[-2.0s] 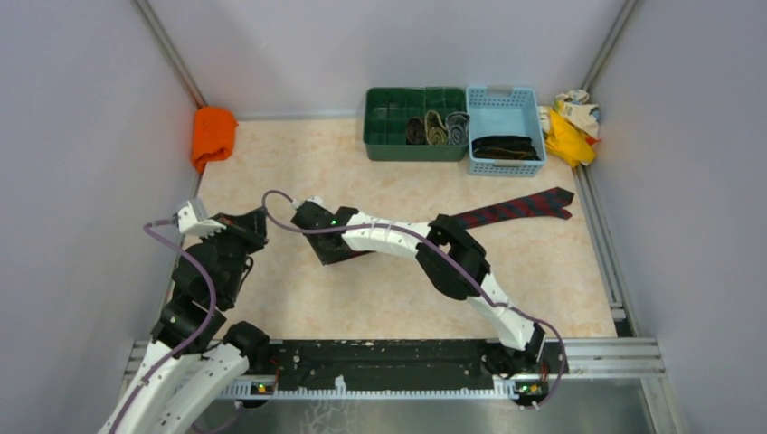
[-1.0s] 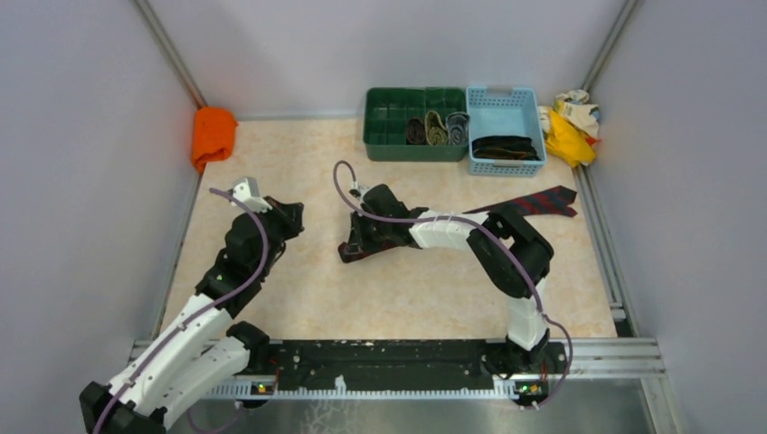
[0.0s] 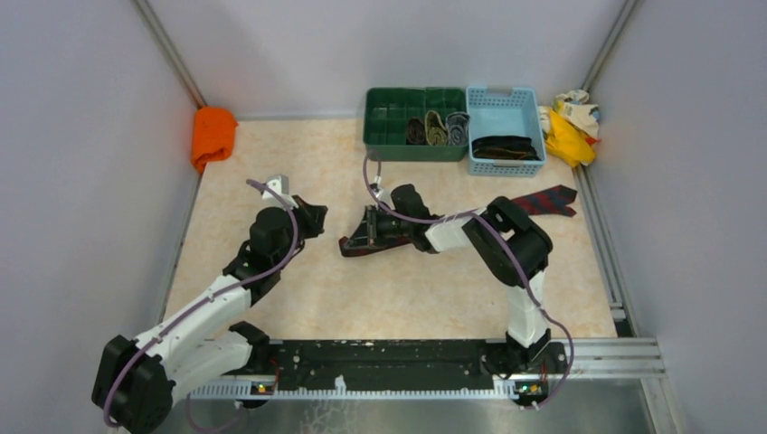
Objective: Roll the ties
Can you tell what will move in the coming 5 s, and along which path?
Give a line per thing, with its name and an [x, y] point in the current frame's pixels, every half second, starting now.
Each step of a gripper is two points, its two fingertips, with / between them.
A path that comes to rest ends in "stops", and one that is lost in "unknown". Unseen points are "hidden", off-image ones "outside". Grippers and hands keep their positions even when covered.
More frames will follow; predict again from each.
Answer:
robot's left gripper: [326, 207]/[326, 207] [322, 211]/[322, 211] [330, 215]/[330, 215] [353, 214]/[353, 214] [365, 219]/[365, 219] [369, 225]/[369, 225] [371, 228]/[371, 228] [374, 222]/[374, 222] [372, 226]/[372, 226] [371, 225]/[371, 225] [357, 222]/[357, 222]
robot's right gripper: [344, 246]/[345, 246] [339, 246]/[339, 246] [359, 250]/[359, 250] [374, 249]/[375, 249] [385, 243]/[385, 243] [387, 244]/[396, 243] [386, 243]/[394, 242] [384, 265]/[384, 265] [370, 257]/[370, 257] [364, 252]/[365, 252] [384, 233]/[384, 232]

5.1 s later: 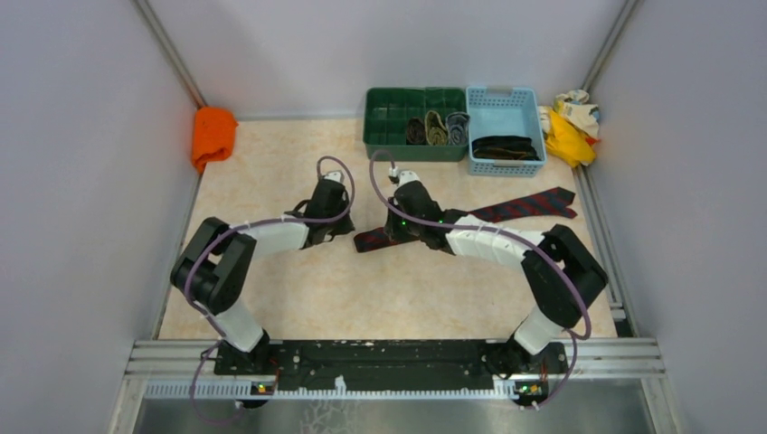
red and navy striped tie: [473, 219] [473, 219] [470, 220] [467, 221] [466, 221] [466, 221] [466, 221] [466, 221] [466, 221] [465, 221] [457, 226]
robot's left gripper: [351, 223]/[351, 223] [339, 226]/[339, 226] [337, 237]/[337, 237] [338, 237]/[338, 237] [335, 235]/[335, 235] [314, 219]/[314, 219] [295, 213]/[295, 213] stops
robot's right gripper: [385, 229]/[386, 229] [390, 232]/[390, 232] [377, 234]/[378, 234] [370, 241]/[370, 241] [381, 233]/[382, 232] [360, 227]/[362, 226] [342, 245]/[353, 239] [348, 246]/[363, 238] [347, 253]/[366, 243] [352, 246]/[361, 242] [342, 249]/[345, 247]

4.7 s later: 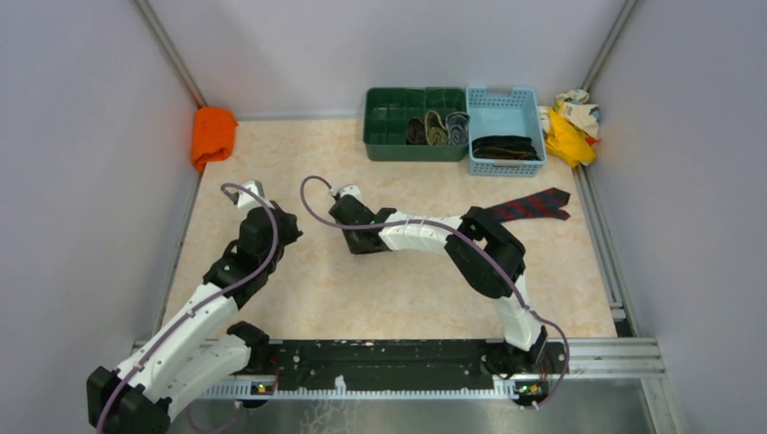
robot's left gripper: [293, 216]/[293, 216] [293, 217]/[293, 217] [306, 219]/[306, 219] [319, 219]/[319, 219] [327, 219]/[327, 219] [341, 219]/[341, 219] [357, 229]/[357, 229] [365, 235]/[365, 235] stops
robot's right gripper: [353, 244]/[358, 242] [339, 250]/[342, 249] [349, 261]/[351, 261] [360, 258]/[362, 259] [366, 253]/[374, 255] [376, 253]/[384, 253] [376, 252]/[383, 251] [376, 248]/[376, 247] [380, 284]/[380, 284] [366, 275]/[366, 275] [365, 274]/[366, 274]

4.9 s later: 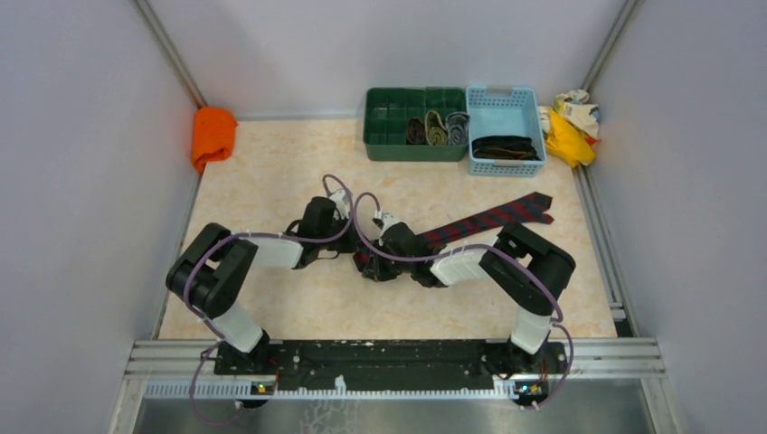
red and navy striped tie: [458, 230] [458, 230] [458, 230] [458, 230] [464, 229] [452, 234] [446, 238] stops
robot's left gripper: [370, 243]/[370, 243] [330, 206]/[330, 206] [285, 205]/[285, 205] [282, 209]/[282, 209] [283, 209]/[283, 209] [296, 208]/[296, 208] [308, 208]/[308, 208] [319, 209]/[319, 209] [332, 212]/[332, 212] [345, 223]/[345, 223] [351, 226]/[351, 226]
robot's right gripper: [364, 274]/[364, 273] [369, 264]/[375, 261] [353, 267]/[368, 254] [358, 267]/[372, 254] [369, 258]/[376, 254] [364, 260]/[369, 258] [354, 268]/[358, 268] [363, 270]/[369, 270] [370, 265]/[378, 265] [380, 261]/[389, 260] [369, 270]/[376, 269]

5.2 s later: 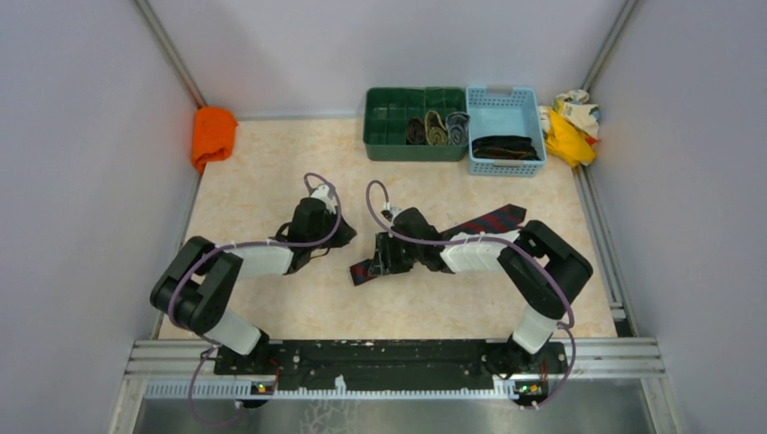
robot's left gripper: [356, 232]/[356, 232] [360, 232]/[360, 232] [364, 240]/[364, 240] [367, 249]/[367, 249] [370, 253]/[370, 253] [332, 217]/[332, 217] [268, 220]/[268, 220] [265, 226]/[265, 226] [267, 224]/[267, 224] [274, 219]/[274, 219] [306, 210]/[306, 210]
robot's right gripper: [369, 273]/[379, 271] [377, 261]/[384, 259] [380, 287]/[380, 287] [370, 282]/[371, 281] [367, 279]/[368, 279] [376, 277]/[382, 274] [352, 269]/[366, 257] [350, 277]/[368, 262] [351, 278]/[371, 264] [362, 269]/[379, 261] [371, 266]/[383, 264]

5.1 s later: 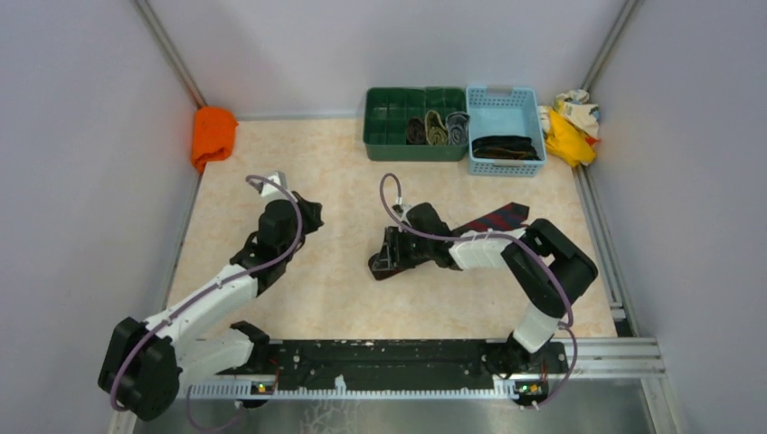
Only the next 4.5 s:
robot's left gripper: [319, 205]/[319, 205] [350, 211]/[350, 211] [371, 219]/[371, 219] [385, 224]/[385, 224] [389, 228]/[389, 228] [396, 229]/[396, 229] [400, 239]/[400, 239] [403, 248]/[403, 248] [371, 217]/[371, 217] [312, 214]/[312, 214]
robot's right gripper: [374, 267]/[383, 267] [379, 266]/[393, 266] [388, 265]/[404, 265] [404, 257]/[418, 255] [405, 255]/[418, 253] [411, 276]/[411, 276] [402, 283]/[403, 283] [394, 274]/[395, 274] [402, 278]/[403, 278] [379, 264]/[395, 256]

